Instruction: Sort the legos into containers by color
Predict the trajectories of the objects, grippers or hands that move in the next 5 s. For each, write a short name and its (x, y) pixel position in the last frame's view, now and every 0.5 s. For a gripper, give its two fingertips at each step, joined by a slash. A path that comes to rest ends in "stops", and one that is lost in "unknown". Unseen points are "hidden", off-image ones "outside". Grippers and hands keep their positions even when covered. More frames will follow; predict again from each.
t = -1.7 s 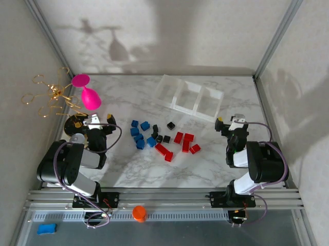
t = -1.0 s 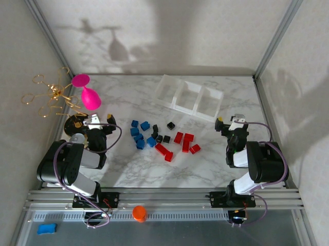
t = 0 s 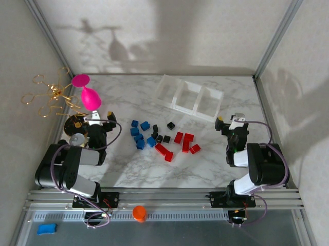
black lego block: (171, 126) (171, 126) (171, 126) (171, 126) (171, 126) (171, 126) (170, 122) (168, 109) hidden hidden hidden
robot's left gripper: (91, 117)/(108, 113) (85, 112)/(102, 106) (87, 120)/(100, 110) (114, 124)/(129, 118) (130, 128)/(144, 123) (129, 126)/(144, 120) (130, 123)/(145, 117) (129, 113)/(143, 107) (127, 110)/(141, 103) (126, 110)/(141, 103) (123, 110)/(138, 102)
robot's right gripper: (221, 117)/(239, 119) (228, 107)/(245, 113) (218, 110)/(232, 118) (189, 121)/(205, 124) (169, 129)/(182, 126) (167, 126)/(176, 123) (168, 125)/(172, 123) (164, 98)/(169, 97) (161, 93)/(166, 92) (162, 98)/(166, 97) (162, 105)/(166, 104)

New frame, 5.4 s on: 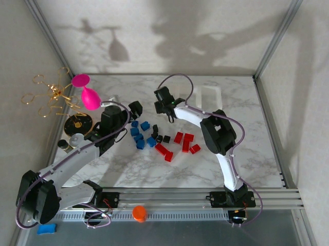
black lego block: (159, 139) (159, 139) (159, 139) (159, 139) hidden (159, 139) (159, 139) (158, 139) (158, 138) (159, 130) (163, 99)
robot's left gripper: (122, 111)/(137, 103) (121, 112)/(136, 104) (121, 125)/(135, 117) (123, 131)/(137, 123) (122, 132)/(136, 124) (122, 133)/(136, 125) (121, 133)/(135, 124) (121, 133)/(135, 125) (120, 133)/(135, 125) (121, 130)/(135, 121) (126, 123)/(140, 114)
robot's right gripper: (160, 106)/(168, 104) (158, 99)/(170, 97) (163, 130)/(175, 126) (160, 142)/(169, 138) (156, 140)/(164, 135) (155, 141)/(162, 135) (156, 139)/(162, 134) (157, 140)/(163, 136) (157, 138)/(160, 137) (158, 129)/(161, 128) (162, 97)/(165, 96)

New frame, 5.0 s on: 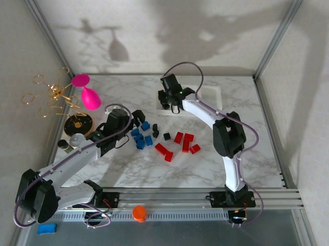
black lego block: (167, 136) (167, 136) (167, 136) (167, 136) hidden (165, 137) (164, 130) (163, 110) hidden hidden (164, 96)
robot's left gripper: (126, 123)/(140, 114) (126, 119)/(141, 111) (125, 120)/(139, 112) (121, 131)/(135, 122) (121, 132)/(135, 123) (121, 133)/(136, 124) (122, 129)/(136, 120) (123, 123)/(137, 114) (124, 120)/(138, 111) (123, 119)/(137, 109) (121, 123)/(135, 114)
robot's right gripper: (162, 96)/(165, 96) (160, 97)/(167, 96) (158, 110)/(167, 108) (162, 131)/(173, 129) (162, 138)/(171, 135) (164, 137)/(169, 135) (163, 128)/(168, 127) (162, 103)/(167, 102) (165, 97)/(170, 96) (165, 96)/(173, 95) (163, 111)/(173, 109)

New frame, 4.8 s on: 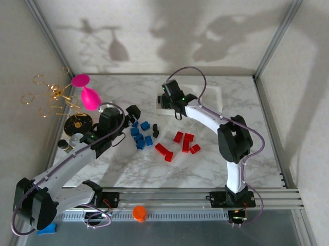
black lego block: (156, 134) (156, 134) (156, 134) (156, 134) (156, 134) (159, 117) (159, 101) hidden hidden (170, 98) (170, 98)
robot's left gripper: (122, 118)/(136, 109) (120, 129)/(133, 119) (119, 133)/(132, 123) (119, 134)/(132, 124) (120, 134)/(132, 123) (122, 128)/(135, 118) (126, 122)/(139, 112) (127, 121)/(140, 112) (124, 121)/(138, 112) (120, 130)/(133, 120) (119, 132)/(131, 121)
robot's right gripper: (165, 100)/(174, 99) (159, 125)/(170, 122) (154, 132)/(165, 129) (153, 132)/(161, 131) (155, 132)/(161, 130) (159, 113)/(165, 112) (160, 96)/(165, 95) (163, 94)/(172, 93) (158, 104)/(169, 102) (152, 121)/(164, 121) (152, 125)/(162, 126)

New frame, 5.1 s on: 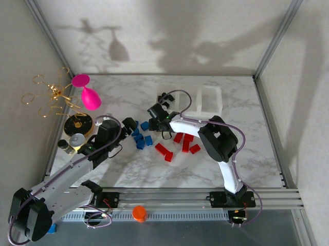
black lego block: (155, 126) (156, 127) (160, 118) (163, 101) (165, 101) (167, 101) stops
robot's left gripper: (119, 132)/(132, 121) (119, 132)/(132, 122) (120, 132)/(133, 122) (126, 123)/(139, 113) (128, 121)/(142, 112) (127, 119)/(140, 110) (122, 129)/(135, 119) (114, 138)/(128, 128) stops
robot's right gripper: (153, 126)/(162, 126) (156, 125)/(161, 125) (159, 114)/(164, 114) (162, 96)/(167, 96) (163, 94)/(172, 94) (163, 101)/(173, 100) (154, 125)/(165, 123) (145, 148)/(156, 143) (144, 144)/(154, 140) (146, 141)/(153, 138) (148, 139)/(152, 138)

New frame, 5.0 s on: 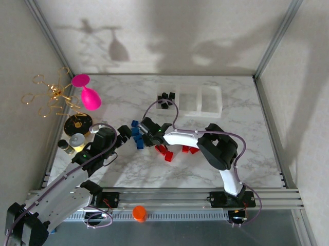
robot's left gripper: (113, 139)/(126, 129) (116, 136)/(129, 126) (124, 133)/(137, 123) (132, 127)/(145, 118) (134, 123)/(148, 114) (132, 121)/(146, 112) (123, 132)/(136, 123) (118, 134)/(132, 124) (117, 134)/(131, 124) (117, 134)/(131, 124) (121, 133)/(134, 123)
robot's right gripper: (147, 140)/(152, 138) (159, 125)/(164, 124) (181, 108)/(186, 108) (182, 99)/(187, 99) (183, 97)/(190, 97) (176, 99)/(185, 99) (154, 120)/(165, 118) (141, 123)/(153, 121) (141, 125)/(150, 123) (143, 125)/(149, 123) (156, 114)/(163, 113)

